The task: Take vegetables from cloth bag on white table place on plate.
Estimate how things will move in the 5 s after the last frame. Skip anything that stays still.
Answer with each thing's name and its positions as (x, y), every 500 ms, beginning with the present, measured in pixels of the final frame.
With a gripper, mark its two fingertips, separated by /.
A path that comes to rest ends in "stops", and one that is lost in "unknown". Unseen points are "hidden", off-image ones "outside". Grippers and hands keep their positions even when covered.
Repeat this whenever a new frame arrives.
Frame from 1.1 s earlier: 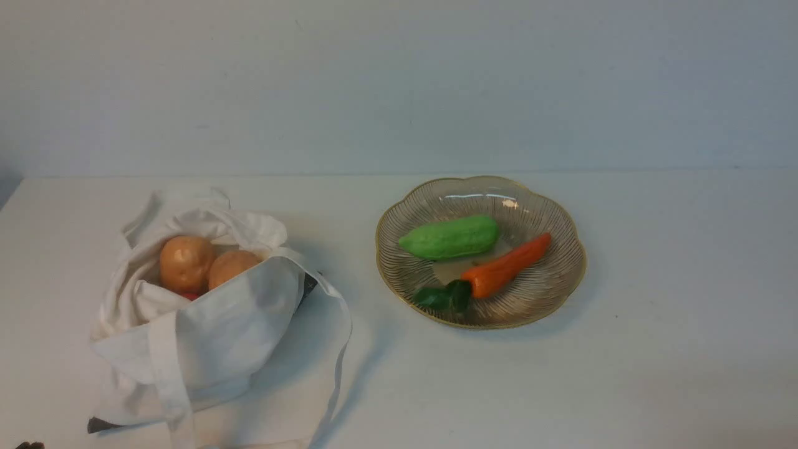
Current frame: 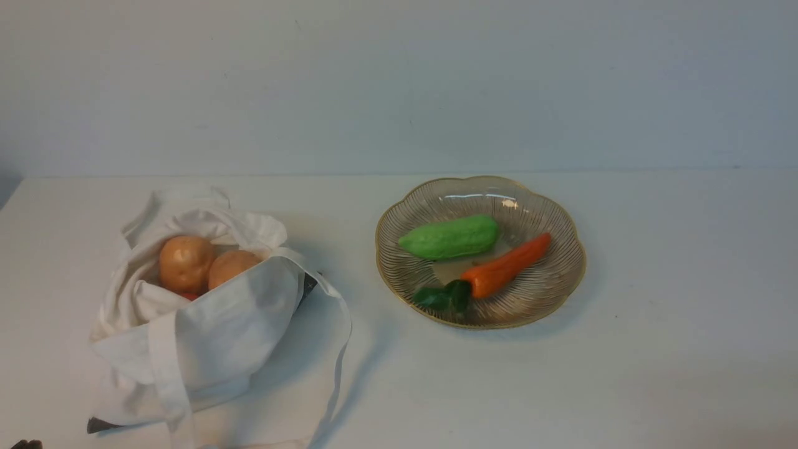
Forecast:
brown potato: (236, 276) (236, 276) (236, 276) (236, 276) (236, 276) (235, 279) (224, 307) (195, 277) (311, 263) (437, 251) (428, 260)
white cloth bag: (202, 317) (202, 317) (202, 317) (202, 317) (202, 317) (203, 319) (181, 331) (180, 327) stops
round orange-brown vegetable: (187, 264) (187, 264) (187, 264) (187, 264) (187, 264) (186, 268) (180, 283) stops
robot's left gripper: outside outside (48, 247)/(48, 247) (181, 225)/(181, 225) (219, 214)/(233, 218) (217, 252)/(270, 262) (226, 284)/(250, 286) (197, 236)/(221, 240) (268, 209)/(290, 211) (450, 211)/(470, 217) (436, 215)/(479, 228)

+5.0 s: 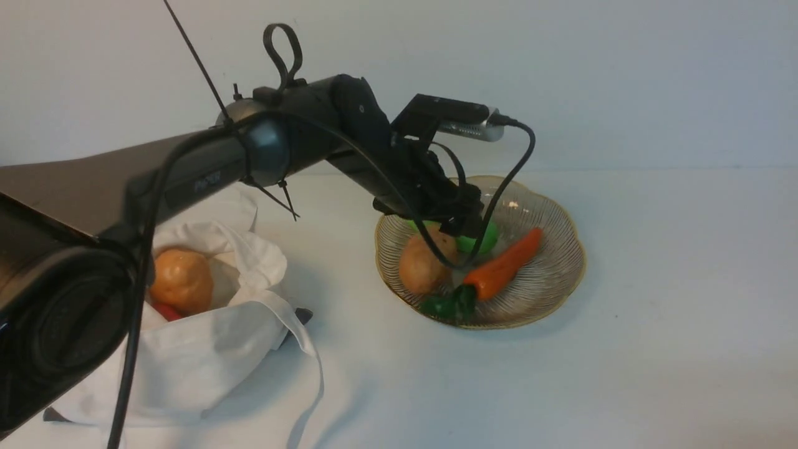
robot's left gripper: (435, 216)/(480, 230) (335, 52)/(340, 53) outside outside outside outside (31, 442)/(31, 442) outside stops

